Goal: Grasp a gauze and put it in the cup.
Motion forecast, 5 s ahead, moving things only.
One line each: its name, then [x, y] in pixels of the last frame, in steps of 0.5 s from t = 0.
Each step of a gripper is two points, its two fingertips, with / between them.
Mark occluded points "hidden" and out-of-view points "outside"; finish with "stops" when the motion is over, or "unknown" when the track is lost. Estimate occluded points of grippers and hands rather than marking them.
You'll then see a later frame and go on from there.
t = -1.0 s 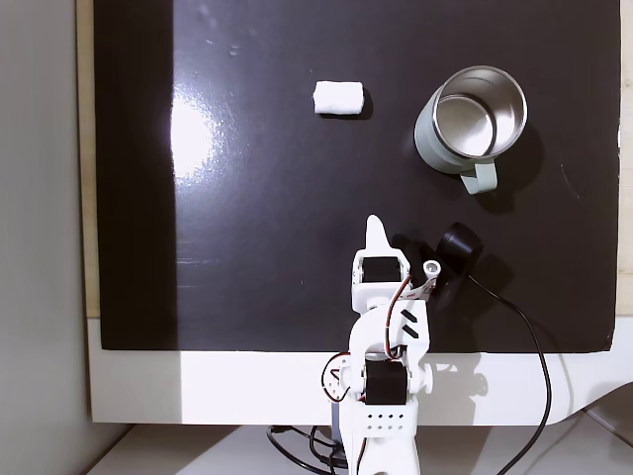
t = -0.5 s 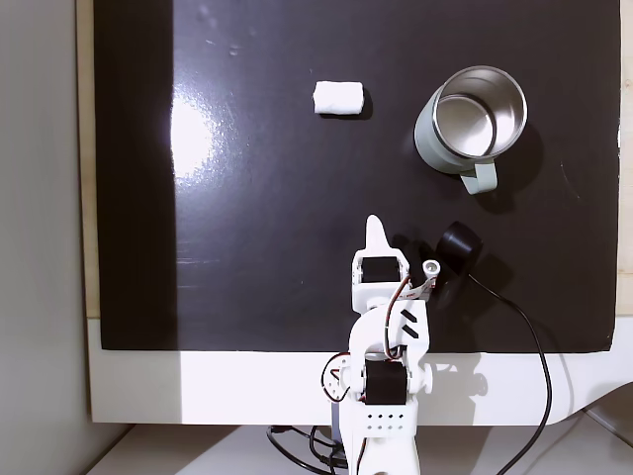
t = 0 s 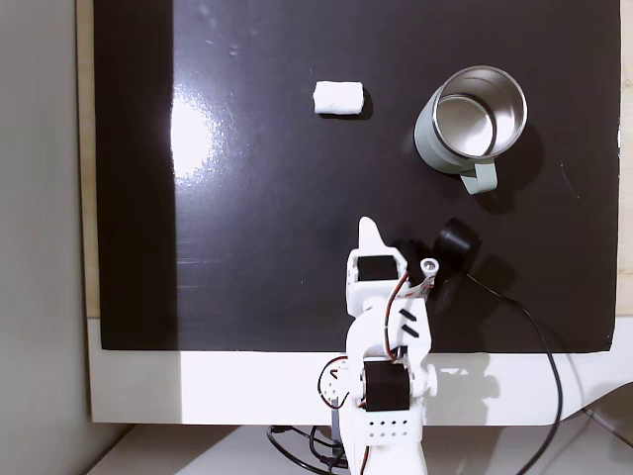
white gauze roll: [338, 98] [338, 98] [338, 98] hidden hidden hidden hidden hidden hidden hidden [473, 123]
gripper: [367, 217]/[367, 217] [350, 161]/[350, 161] [341, 124]/[353, 76] [337, 115]/[352, 59] [330, 122]/[341, 73] [330, 127]/[335, 105] [330, 119]/[332, 113] [337, 97]/[340, 89] [401, 93]/[405, 85] [496, 106]/[502, 99] [494, 105]/[545, 43]

